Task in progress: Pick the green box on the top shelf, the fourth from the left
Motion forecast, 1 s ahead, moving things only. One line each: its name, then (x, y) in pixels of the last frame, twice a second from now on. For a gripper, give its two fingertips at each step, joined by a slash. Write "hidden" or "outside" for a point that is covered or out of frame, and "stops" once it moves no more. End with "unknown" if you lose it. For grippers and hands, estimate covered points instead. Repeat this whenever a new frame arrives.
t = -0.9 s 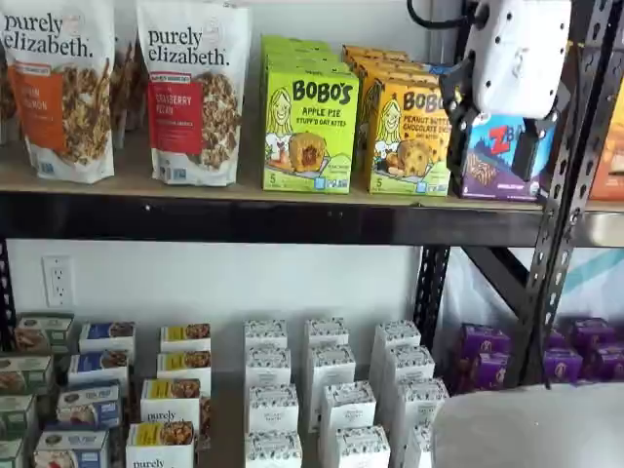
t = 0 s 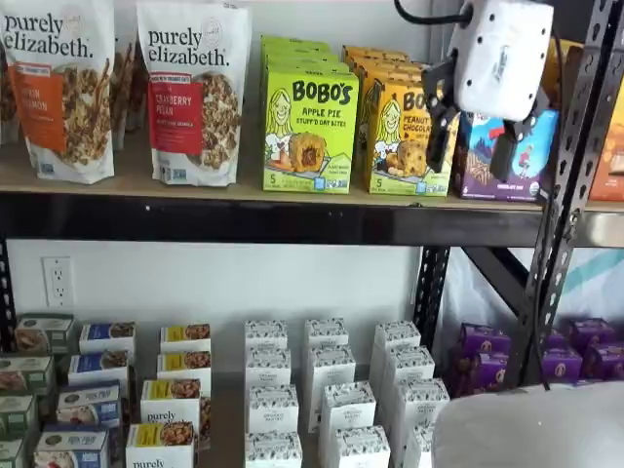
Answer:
white robot gripper with black fingers: (435, 172)/(500, 181) (408, 164)/(473, 172) (378, 154)/(442, 166)

